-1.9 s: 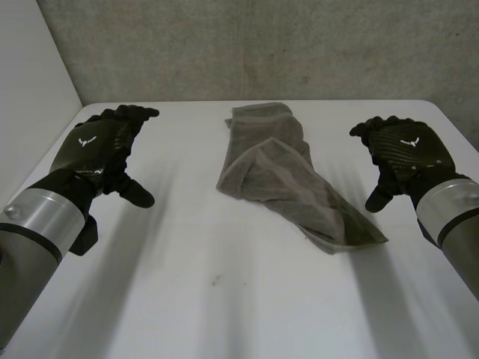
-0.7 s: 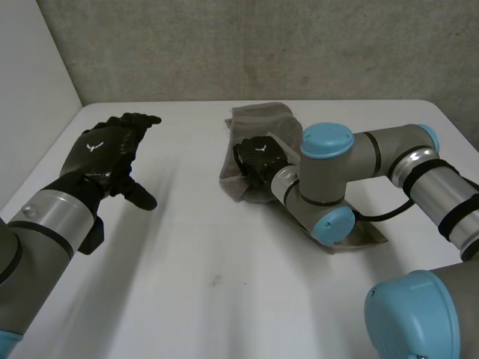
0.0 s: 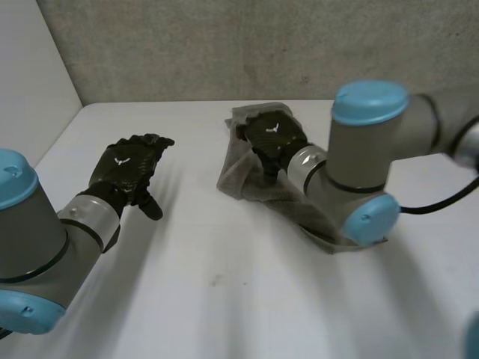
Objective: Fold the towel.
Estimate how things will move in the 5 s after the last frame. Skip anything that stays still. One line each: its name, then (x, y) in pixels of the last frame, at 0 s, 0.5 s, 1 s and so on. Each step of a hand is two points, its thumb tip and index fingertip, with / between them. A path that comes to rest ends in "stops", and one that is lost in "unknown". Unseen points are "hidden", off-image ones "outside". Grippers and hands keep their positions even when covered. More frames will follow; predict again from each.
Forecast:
gray towel: (289, 177) (289, 177) (259, 138) (268, 187) (283, 200) (288, 199) (291, 183) (251, 233) (241, 56) (241, 70) (241, 147)
left robot hand: (159, 216)/(173, 143) (161, 222)/(177, 146) (160, 207)/(174, 132) (214, 219)/(225, 150) (196, 224)/(208, 171) (219, 264)/(225, 201) (147, 147)/(154, 123) (140, 197)/(150, 181) (116, 60)/(121, 42) (119, 94)/(126, 76) (132, 185)/(142, 168)
right robot hand: (269, 182)/(239, 137) (245, 191)/(234, 177) (238, 93)/(221, 72) (273, 90)/(251, 64) (308, 103)/(287, 77) (314, 104)/(293, 78) (369, 124)/(349, 102) (357, 206)/(341, 191) (369, 70)/(358, 50) (369, 79)/(358, 60) (364, 138)/(350, 123)

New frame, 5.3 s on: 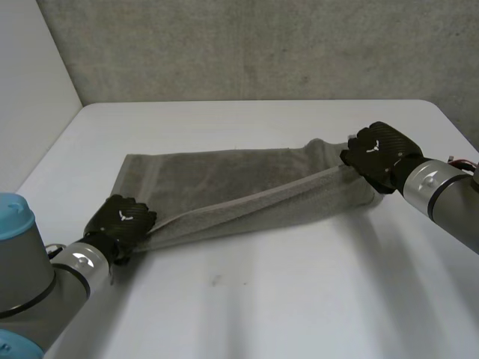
gray towel: (241, 193) (239, 200) (251, 216) (263, 232) (266, 223) (266, 219) (266, 215) (280, 217) (303, 222) (326, 227) (312, 228)
left robot hand: (140, 240)/(151, 223) (131, 246)/(142, 227) (120, 261)/(132, 242) (135, 246)/(148, 229) (158, 201)/(169, 177) (150, 205)/(162, 160) (142, 209)/(155, 144) (139, 214)/(153, 140) (140, 219)/(153, 144) (141, 224)/(153, 149) (162, 230)/(178, 159)
right robot hand: (362, 174)/(346, 161) (358, 209)/(344, 196) (388, 248)/(374, 235) (404, 245)/(391, 231) (391, 206)/(378, 187) (402, 221)/(382, 189) (413, 236)/(387, 191) (431, 229)/(405, 182) (452, 206)/(432, 166) (474, 183)/(458, 150) (438, 209)/(419, 172)

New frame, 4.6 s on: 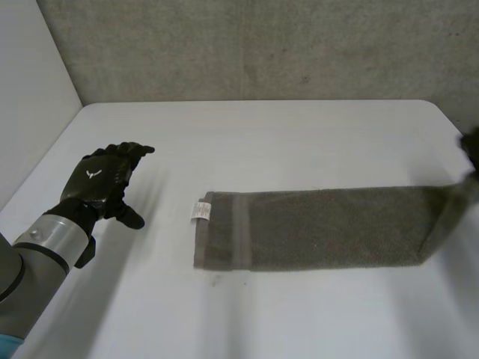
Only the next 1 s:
gray towel: (331, 228) (308, 228) (285, 227)
left robot hand: (141, 225)/(153, 150) (167, 231)/(185, 161) (193, 236)/(216, 173)
right robot hand: (478, 179)/(463, 147) (428, 217)/(408, 178) (378, 255)/(354, 210)

